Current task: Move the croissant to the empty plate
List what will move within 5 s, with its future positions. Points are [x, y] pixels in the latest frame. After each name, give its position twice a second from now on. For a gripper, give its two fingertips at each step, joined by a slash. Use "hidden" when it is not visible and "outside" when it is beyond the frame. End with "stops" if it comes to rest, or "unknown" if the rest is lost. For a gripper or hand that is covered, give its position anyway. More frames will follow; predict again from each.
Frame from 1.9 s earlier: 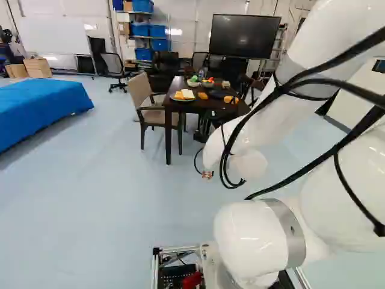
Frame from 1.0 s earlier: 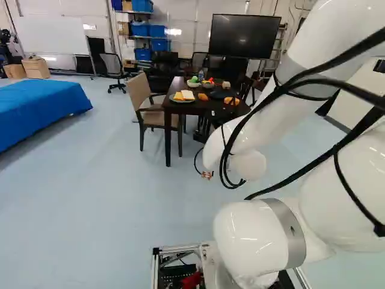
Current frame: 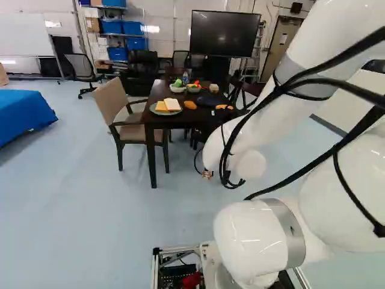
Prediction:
golden-brown croissant: [190, 105] [191, 109] [192, 114] [192, 119] [193, 124] stops
robot's right gripper: [200, 133]/[226, 133] [200, 133]/[226, 133] [200, 133]/[226, 133] [200, 133]/[226, 133] [200, 133]/[226, 133] [200, 133]/[226, 132] [202, 123]/[227, 123] [202, 117]/[226, 116] [198, 115]/[221, 113] [193, 116]/[215, 113] [192, 118]/[213, 114]

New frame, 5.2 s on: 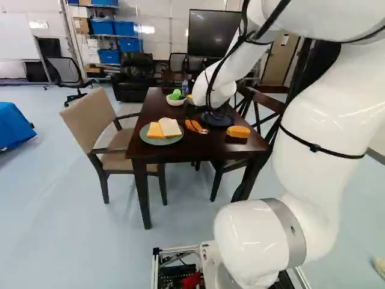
robot's right gripper: [191, 119]/[212, 114] [194, 120]/[214, 116] [193, 118]/[212, 110] [192, 117]/[213, 111] [193, 117]/[214, 115] [192, 121]/[213, 118] [193, 121]/[214, 118] [189, 123]/[210, 119] [189, 126]/[210, 123] stops

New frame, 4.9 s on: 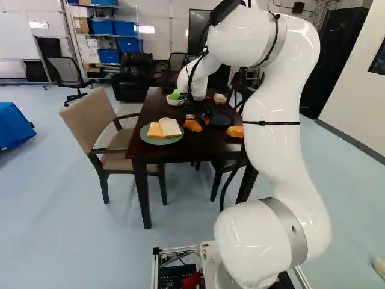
golden-brown croissant: [193, 125] [194, 125] [195, 125] [195, 125] [196, 125] [199, 121] [205, 115] [212, 111] [217, 109] [217, 110] [217, 114]
robot's right gripper: [188, 128]/[208, 124] [189, 128]/[207, 125] [191, 127]/[204, 125] [192, 128]/[203, 126] [192, 128]/[203, 126] [194, 122]/[205, 121] [201, 116]/[212, 115] [208, 111]/[219, 111] [214, 109]/[225, 109] [214, 110]/[224, 110] [214, 115]/[223, 115]

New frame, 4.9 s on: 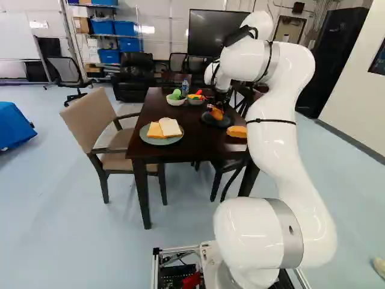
robot's right gripper: [214, 114]/[224, 114] [211, 114]/[226, 115] [210, 112]/[229, 112] [210, 111]/[230, 111] [206, 109]/[228, 110] [203, 107]/[226, 108] [203, 108]/[226, 108] [202, 109]/[225, 110] [200, 112]/[223, 112] [199, 115]/[221, 116] [198, 120]/[221, 121]

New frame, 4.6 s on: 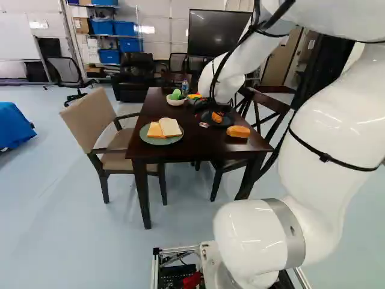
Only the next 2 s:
robot's right gripper: [198, 116]/[221, 117] [198, 121]/[221, 122] [198, 126]/[222, 126] [199, 130]/[224, 129] [200, 132]/[226, 132]

